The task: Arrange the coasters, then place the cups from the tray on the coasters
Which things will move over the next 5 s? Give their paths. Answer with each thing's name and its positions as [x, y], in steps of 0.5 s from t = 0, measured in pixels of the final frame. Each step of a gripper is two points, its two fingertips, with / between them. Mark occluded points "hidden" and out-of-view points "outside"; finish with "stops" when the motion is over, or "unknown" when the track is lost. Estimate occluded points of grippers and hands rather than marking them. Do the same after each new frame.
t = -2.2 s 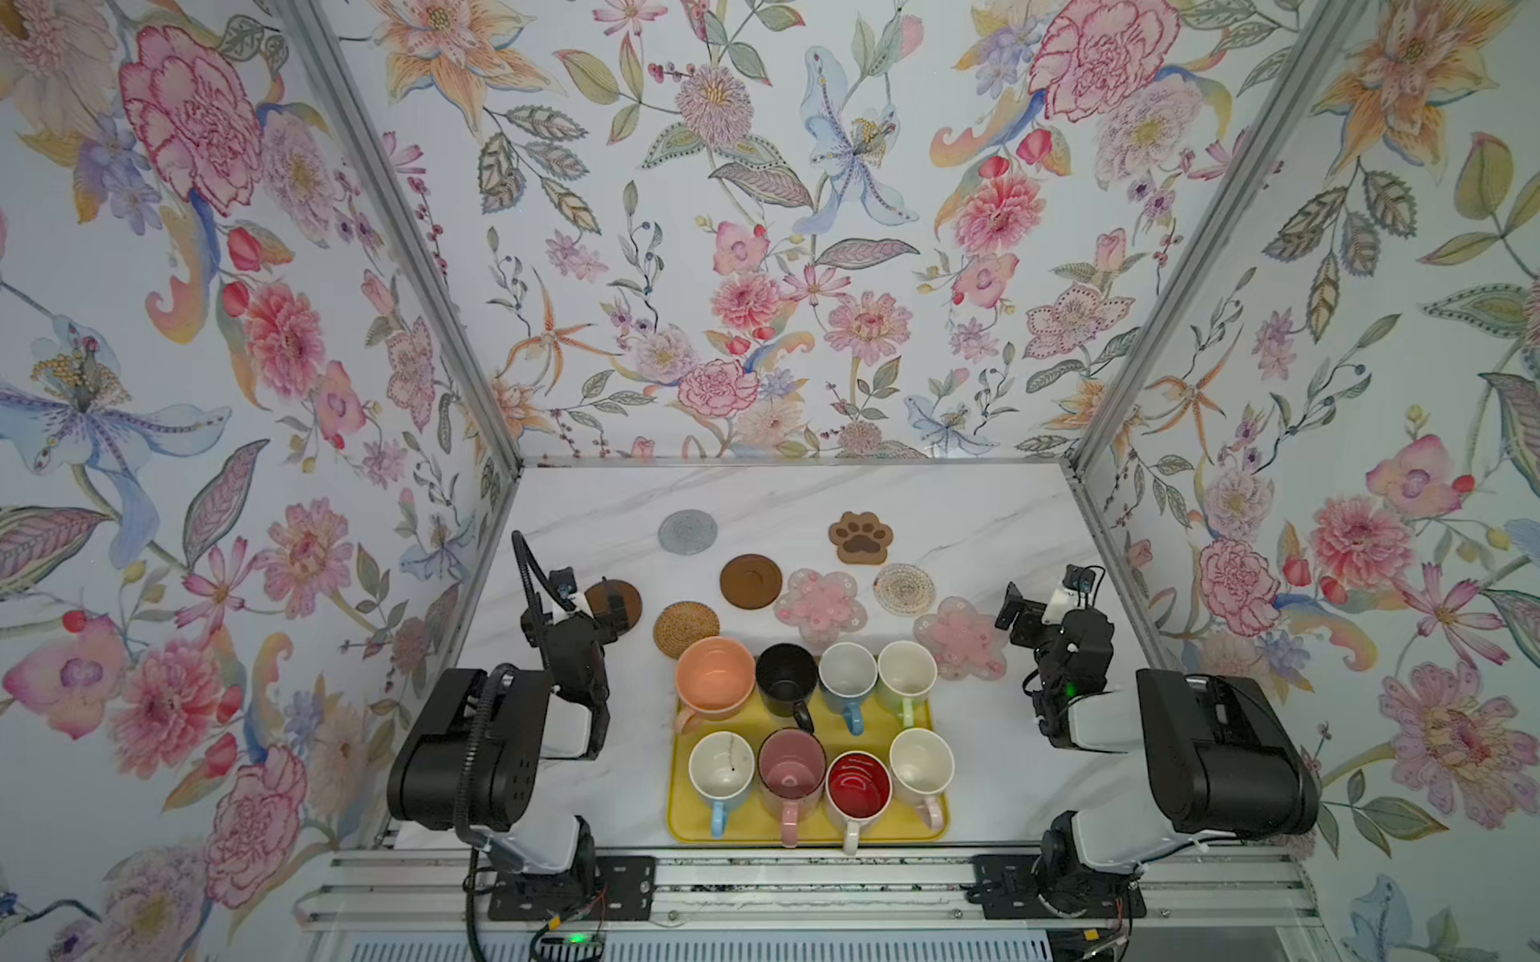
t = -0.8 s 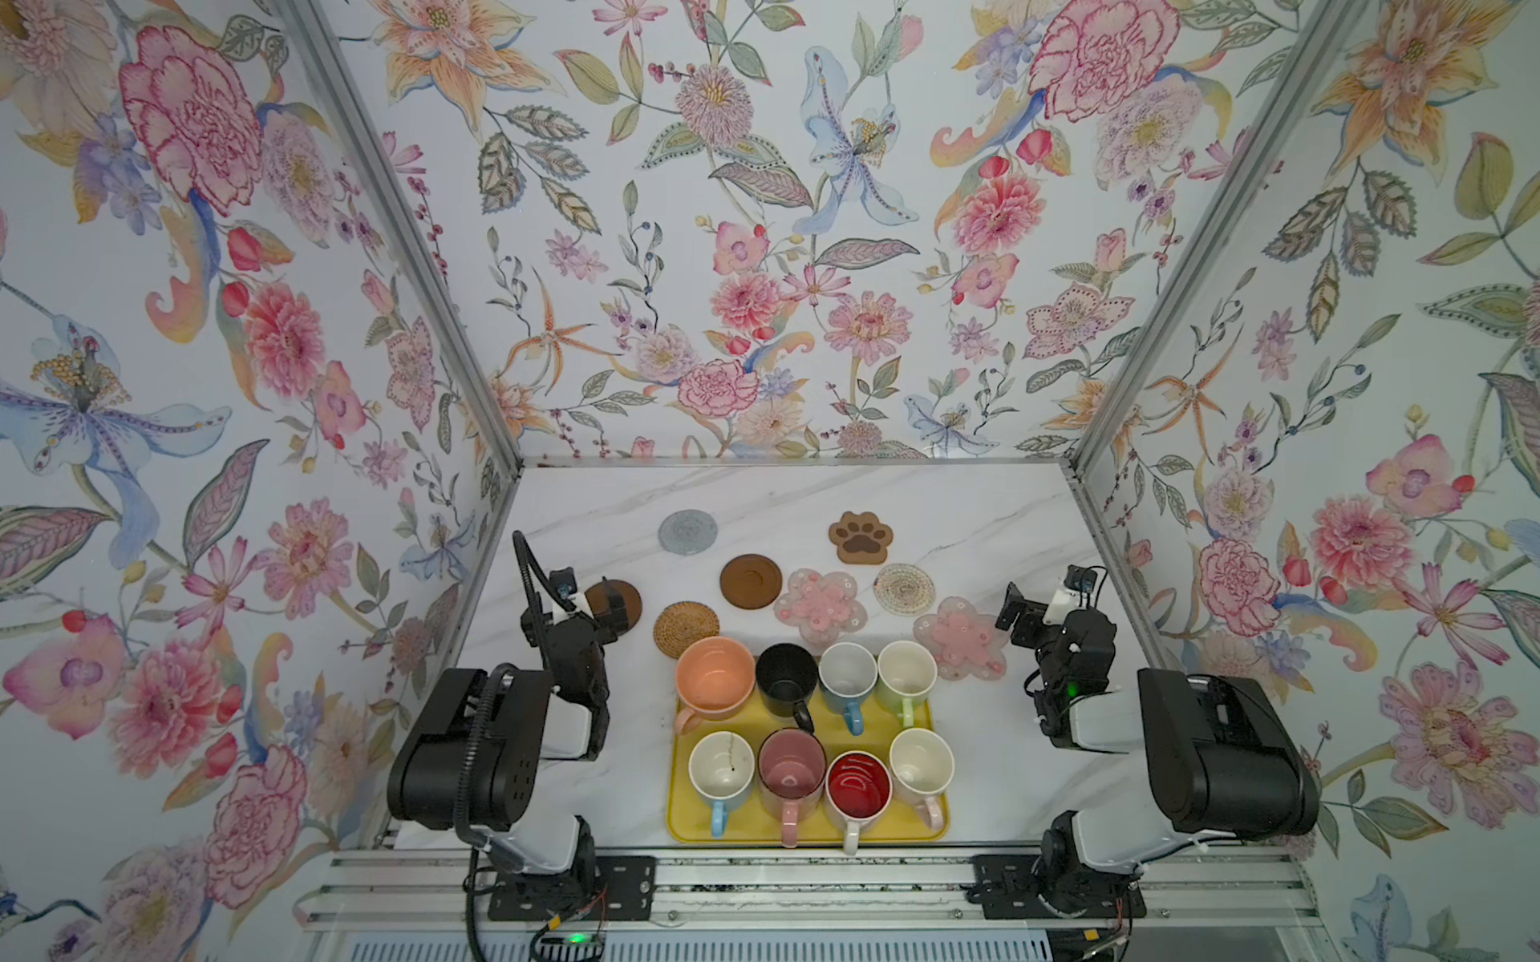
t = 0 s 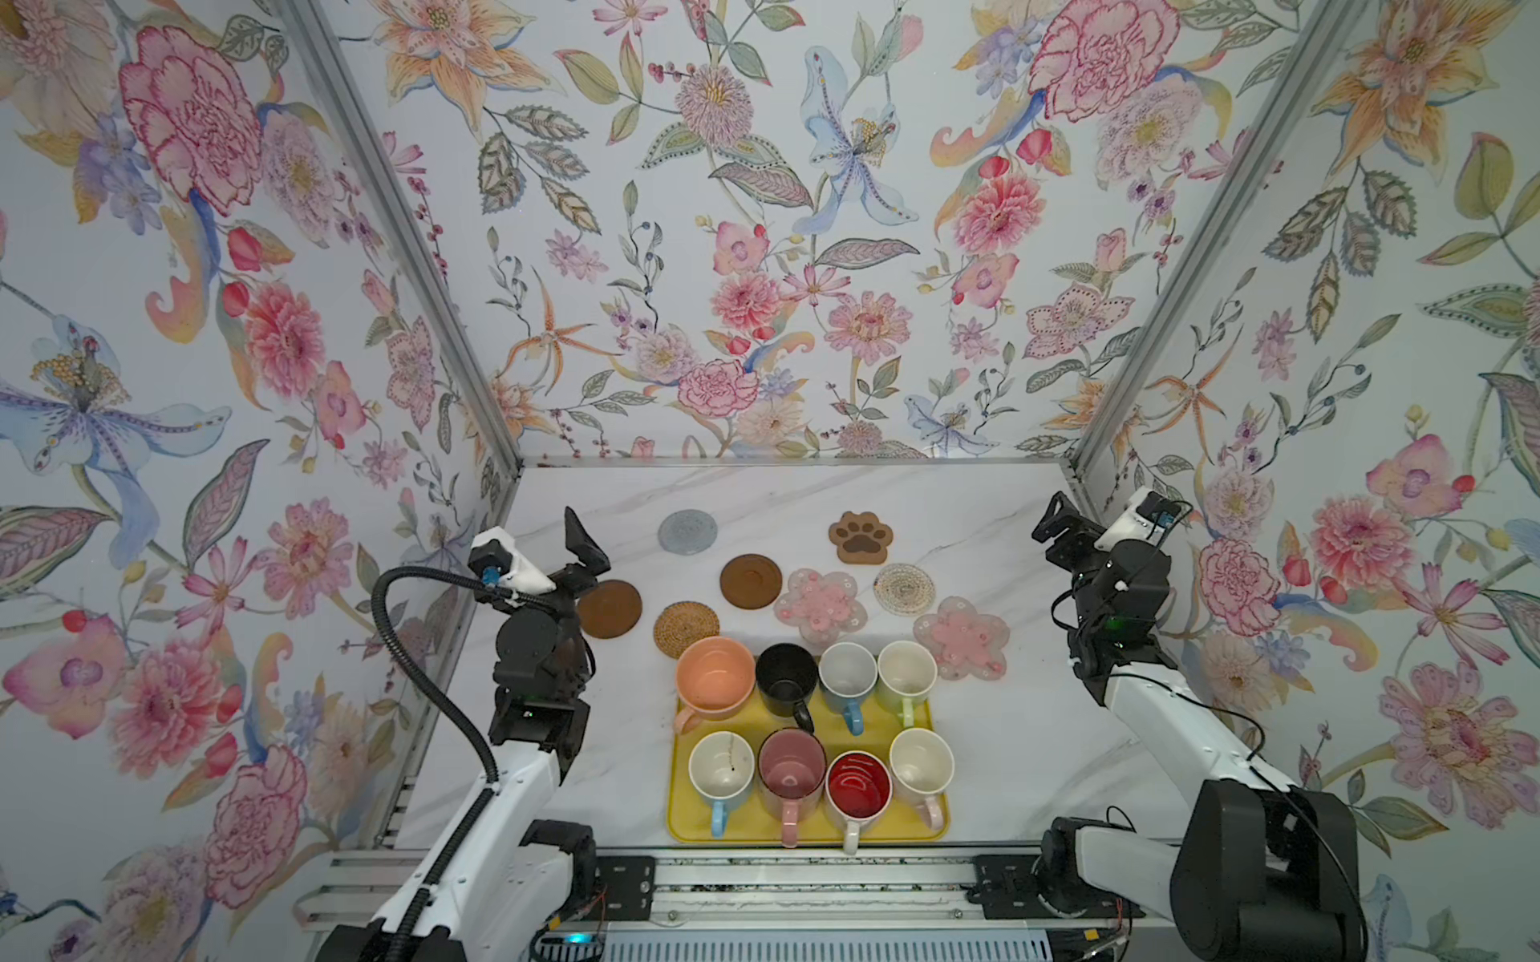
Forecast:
left gripper: [488, 534]/[570, 507] [526, 540]/[595, 531] stops
right gripper: [1056, 493]/[1129, 512] [910, 498]/[931, 477] [852, 550]/[853, 523] [845, 553]/[845, 525] [842, 552]/[839, 527] [839, 550]/[836, 526] [831, 545]/[829, 522] [812, 538]/[812, 513] [806, 529]/[801, 503] stops

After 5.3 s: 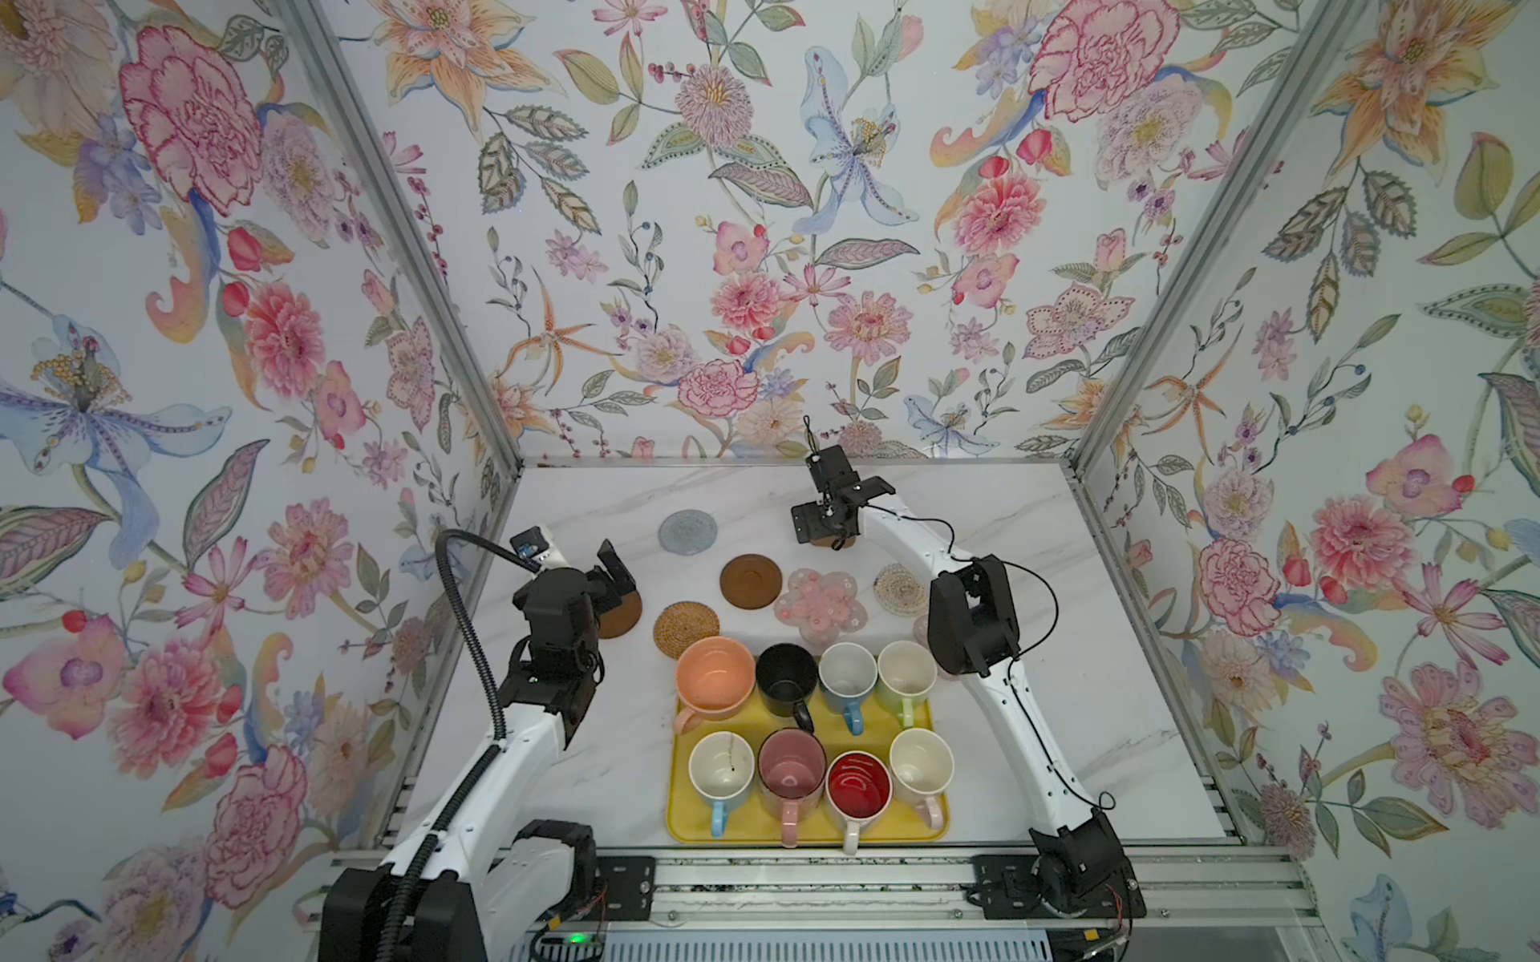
brown paw-shaped coaster: [833, 522] [856, 520] [896, 515] [917, 512] [917, 512] [917, 512] [917, 512] [917, 512] [910, 512] stops
right gripper: [799, 536]/[794, 512] [826, 533]/[823, 509] [873, 535]/[871, 511] [898, 527]/[898, 502] [896, 504]/[899, 480] [914, 496]/[919, 472] [907, 505]/[912, 481] [906, 505]/[911, 481] [895, 515]/[899, 490] [883, 535]/[885, 508] [885, 568]/[885, 538]

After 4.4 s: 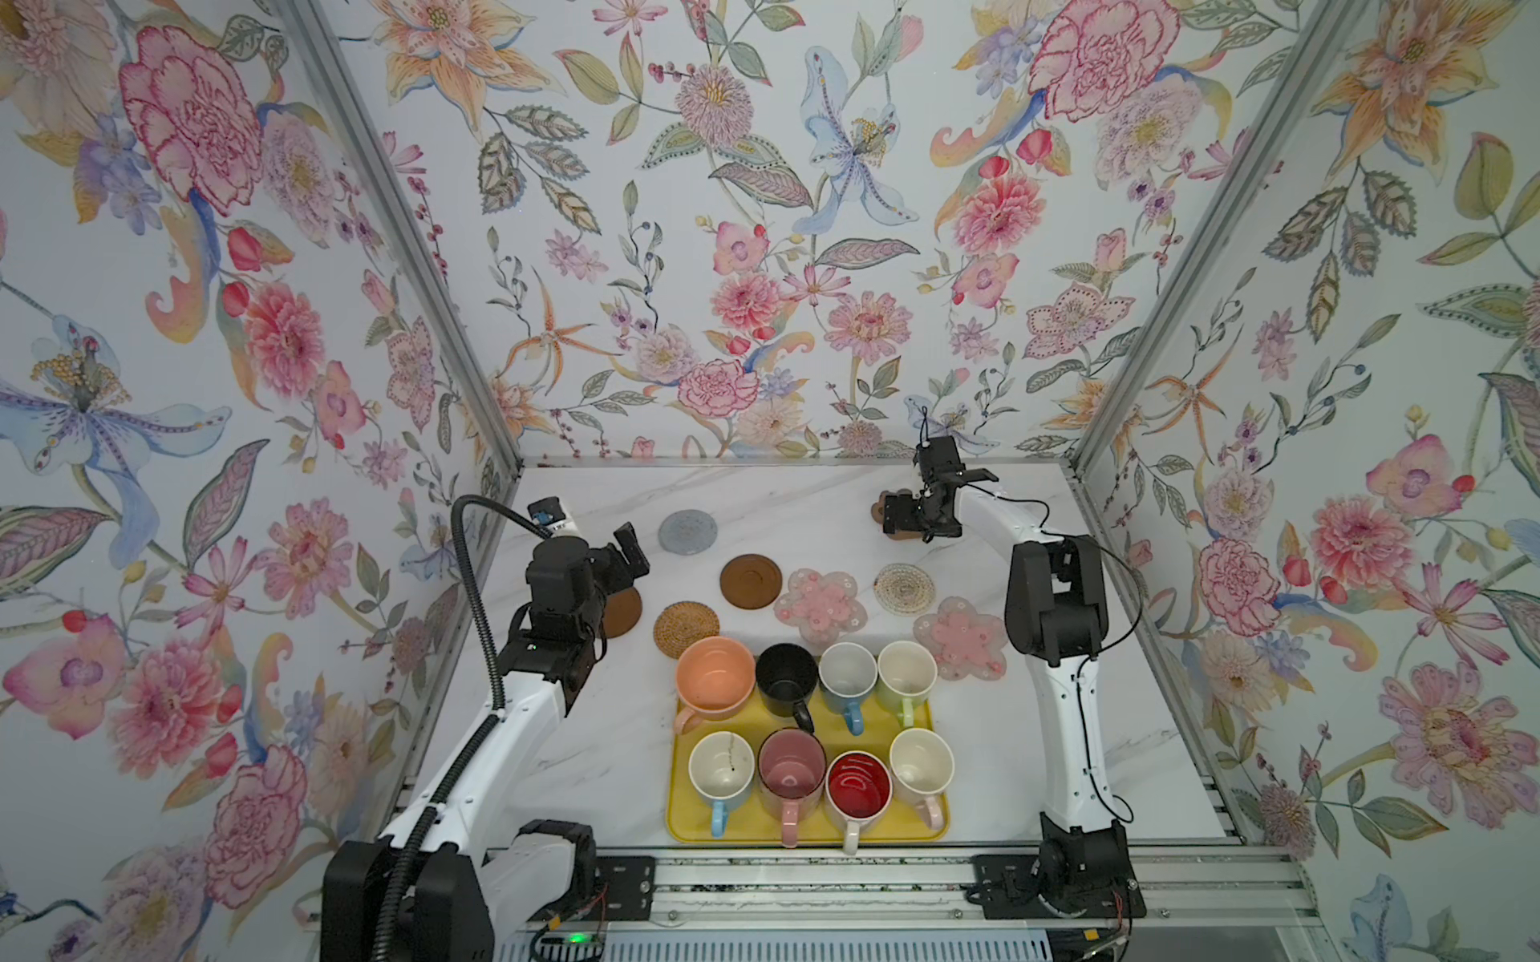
round cream woven coaster: [905, 587] [905, 587] [905, 587] [905, 587] [905, 587] [905, 587] [910, 583] [912, 582] [912, 582] [933, 567] [956, 549]
right gripper: [883, 527]/[885, 500] [884, 559]/[885, 530] [885, 592]/[885, 560] [883, 604]/[885, 572] [883, 592]/[885, 563] [893, 589]/[893, 560] [898, 588]/[900, 559] [898, 588]/[901, 559] [896, 589]/[898, 560] [912, 572]/[919, 547] [932, 551]/[942, 527]

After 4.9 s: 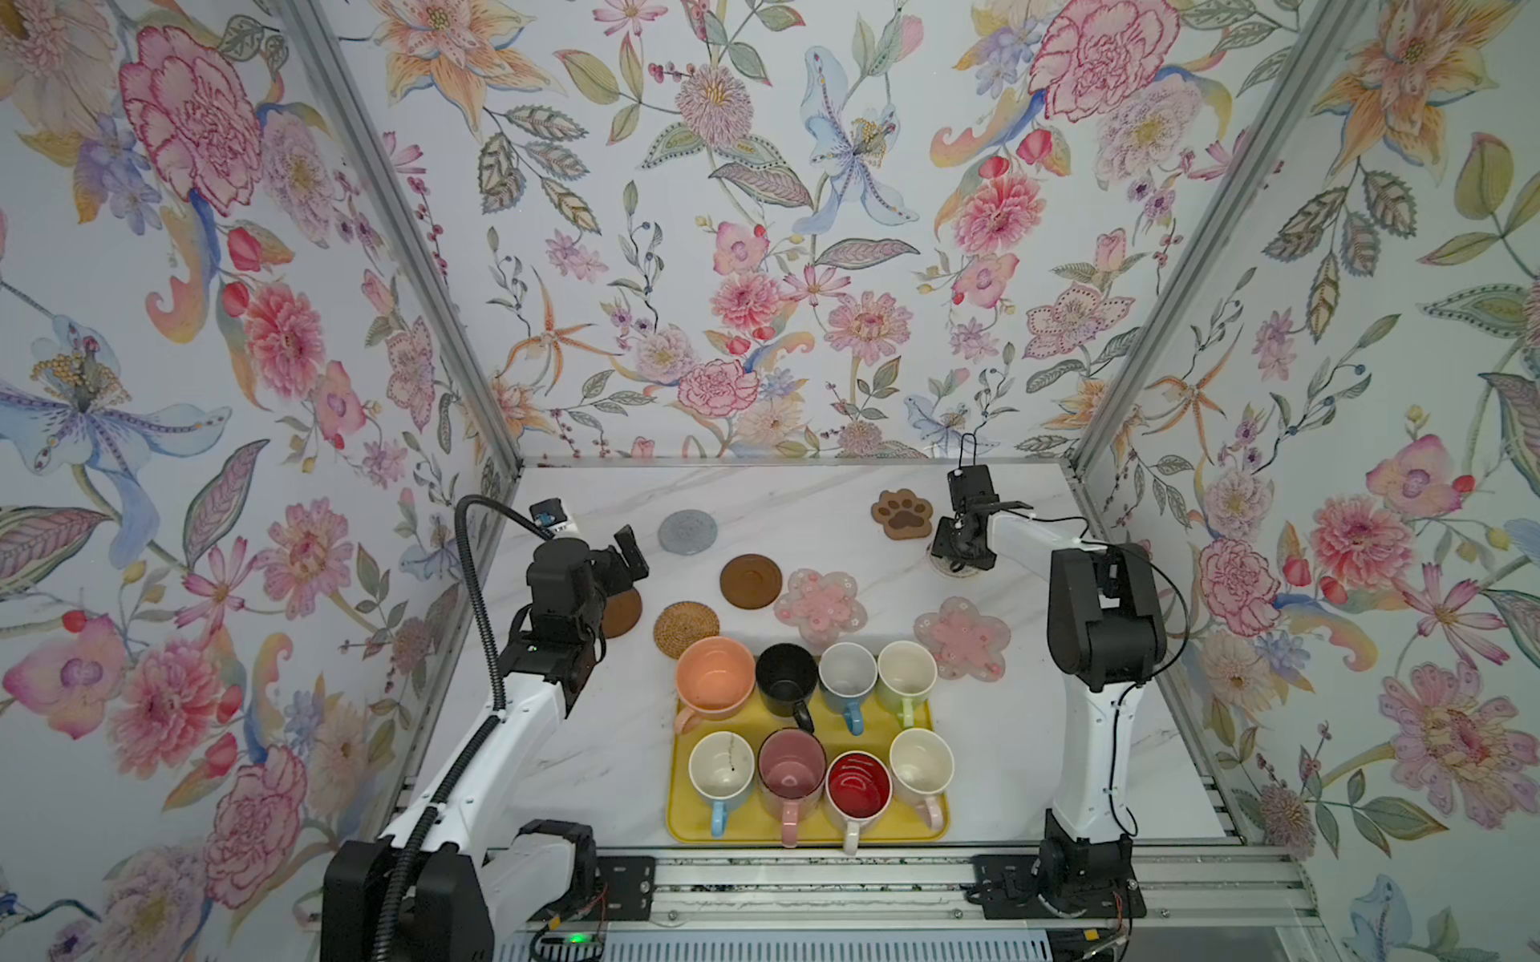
round cream woven coaster: [955, 551] [964, 538] [967, 536] [967, 536] [964, 526] [960, 512] stops
left gripper: [556, 534]/[626, 527] [556, 532]/[626, 525] [556, 532]/[626, 524] [556, 532]/[626, 524] [554, 534]/[624, 527] [557, 536]/[626, 531] [583, 527]/[640, 522] [637, 525]/[678, 526] [662, 529]/[695, 528] [670, 536]/[699, 532] [675, 540]/[702, 536]
right gripper: [931, 553]/[941, 529] [940, 538]/[949, 514] [945, 540]/[955, 516] [946, 549]/[955, 525] [944, 536]/[954, 513] [941, 520]/[951, 499] [948, 503]/[960, 479] [943, 548]/[956, 515] [946, 585]/[963, 548] [951, 601]/[969, 561] [953, 604]/[971, 563]

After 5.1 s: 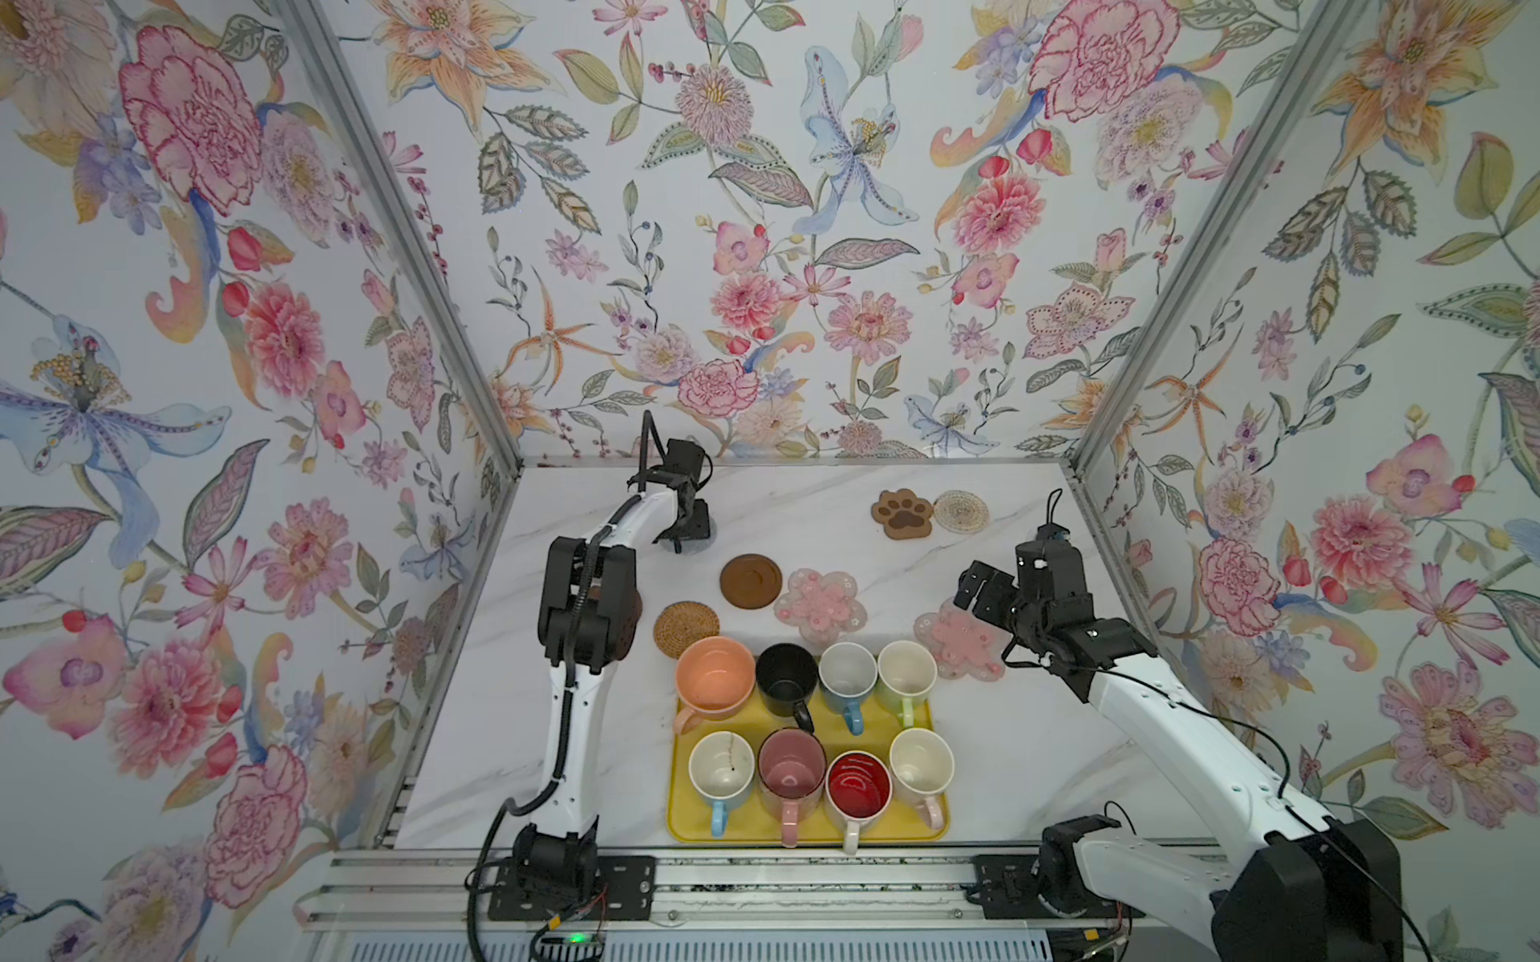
round blue-grey coaster: [688, 532] [698, 529] [732, 520] [786, 517] [796, 517] stops
left gripper: [676, 541]/[703, 536] [688, 536]/[715, 534] [724, 525]/[749, 520] [776, 522]/[796, 515] [798, 522]/[819, 510] [788, 511]/[808, 500] [774, 507]/[795, 499] [772, 512]/[794, 507] [772, 521]/[794, 516] [775, 527]/[797, 522] [783, 527]/[804, 524]
right gripper: [953, 604]/[972, 563] [953, 604]/[972, 563] [957, 604]/[977, 563] [962, 604]/[984, 563] [942, 588]/[959, 549] [927, 578]/[942, 541] [915, 572]/[929, 536] stops

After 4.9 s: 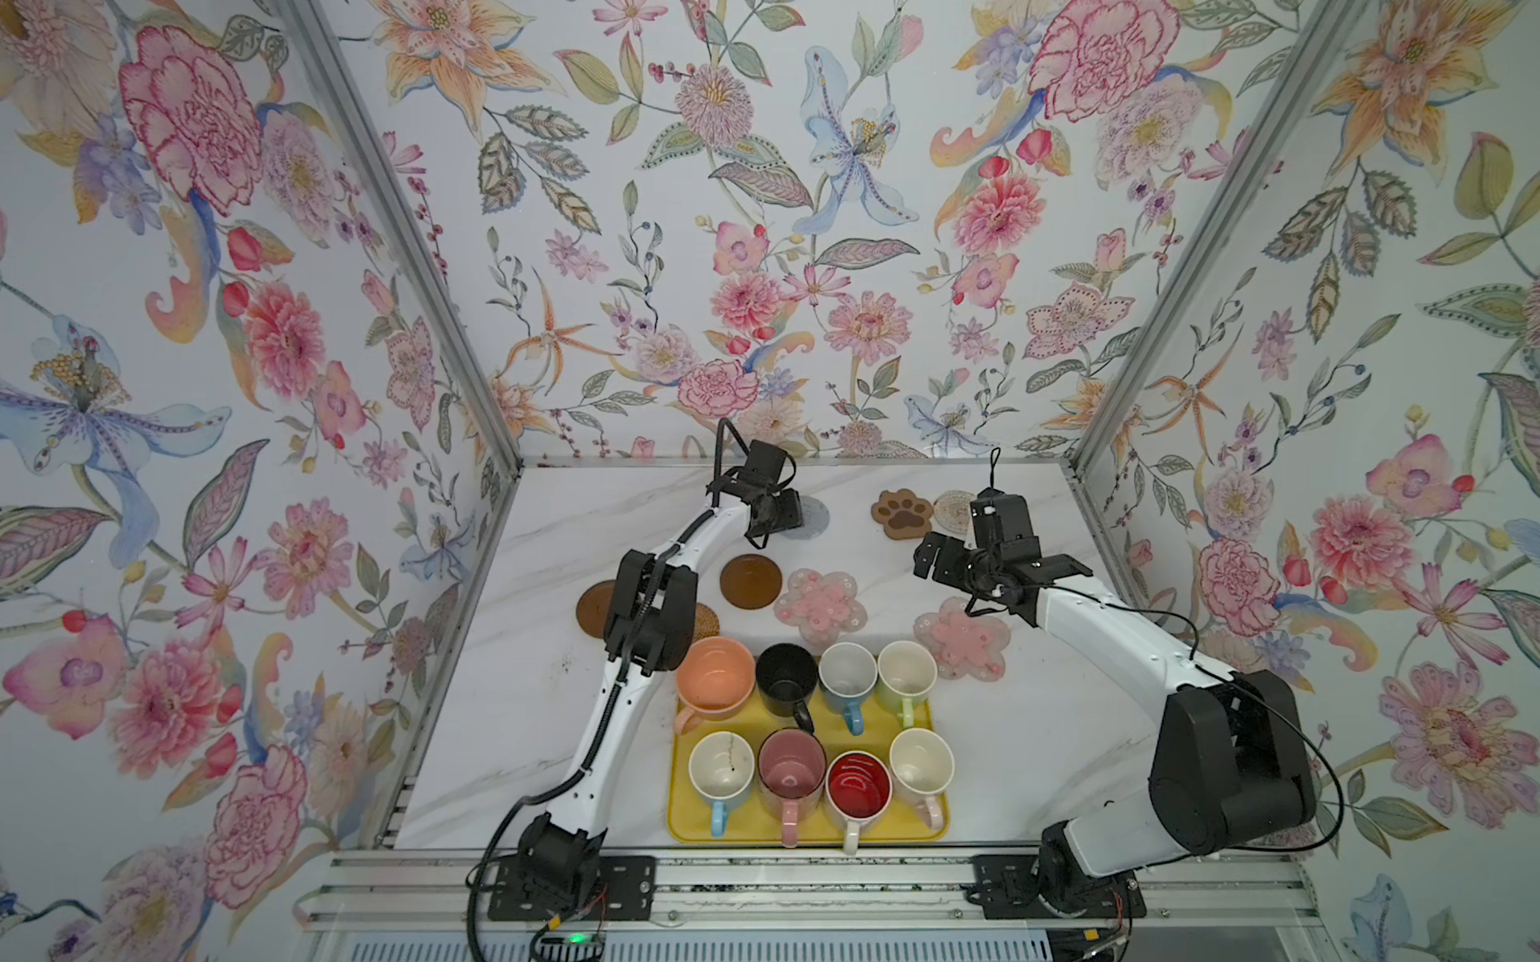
round blue-grey coaster: [804, 517] [825, 512] [831, 510] [833, 510] [833, 510] [833, 510] [833, 510] [833, 511] stops
left gripper: [780, 527]/[801, 524] [804, 527]/[825, 522] [809, 521]/[831, 512] [790, 480]/[814, 467] [732, 485]/[755, 495] [693, 490]/[715, 517] [683, 493]/[704, 528] [680, 493]/[700, 532] [676, 493]/[697, 534] stops
right gripper: [914, 572]/[929, 536] [902, 572]/[914, 539] [876, 531]/[890, 501] [847, 513]/[862, 487] [823, 503]/[841, 482] [805, 500]/[823, 480] [800, 506]/[813, 484] [805, 511]/[814, 489] [808, 518]/[816, 494] [808, 524]/[816, 500] [866, 505]/[871, 474]

